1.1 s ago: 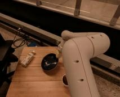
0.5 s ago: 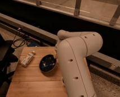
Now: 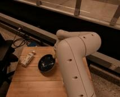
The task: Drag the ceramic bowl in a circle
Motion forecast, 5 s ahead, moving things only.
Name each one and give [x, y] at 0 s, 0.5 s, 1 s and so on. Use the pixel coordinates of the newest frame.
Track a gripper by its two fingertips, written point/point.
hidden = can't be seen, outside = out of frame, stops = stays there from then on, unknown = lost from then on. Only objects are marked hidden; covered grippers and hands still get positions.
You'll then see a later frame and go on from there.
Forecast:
dark ceramic bowl: [47, 64] [47, 64] [48, 65] [49, 65] [49, 66] [50, 67] [51, 67] [51, 68] [52, 68] [51, 67] [51, 65]
robot's right gripper: [55, 59]/[55, 59] [51, 60]/[52, 60] [57, 57]/[57, 57] [65, 56]/[66, 56] [64, 57]/[64, 57] [62, 58]/[63, 58] [62, 59]/[63, 59] [60, 59]/[61, 59] [60, 65]/[60, 65] [56, 65]/[57, 65] [53, 62]/[54, 62]

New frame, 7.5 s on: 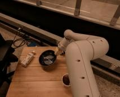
dark ceramic bowl: [48, 59] [57, 56] [59, 57] [55, 58] [54, 60] [53, 61] [51, 62] [50, 63] [49, 65] [47, 66] [47, 68]
robot's right gripper: [57, 55]/[57, 55] [65, 54]/[67, 55] [68, 55]/[69, 56] [64, 56]/[65, 56] [63, 58]/[63, 58] [62, 59]/[62, 59] [60, 59]/[61, 60] [59, 60]/[60, 60] [58, 61]/[58, 61] [56, 63]/[57, 63] [56, 65]/[56, 65]

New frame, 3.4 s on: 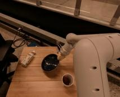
dark ceramic bowl: [50, 63] [49, 64] [47, 66] [47, 68] [47, 70] [46, 71] [45, 73] [44, 74] [43, 74] [43, 74] [43, 73]
robot's right gripper: [59, 60]/[60, 60] [58, 61]/[59, 61] [56, 63]/[57, 63] [56, 64]/[56, 64] [55, 66]/[56, 66] [55, 67]/[55, 67] [54, 68]/[55, 68] [53, 69]/[54, 69] [52, 70]/[53, 70] [52, 70]/[52, 69] [52, 69]/[53, 69]

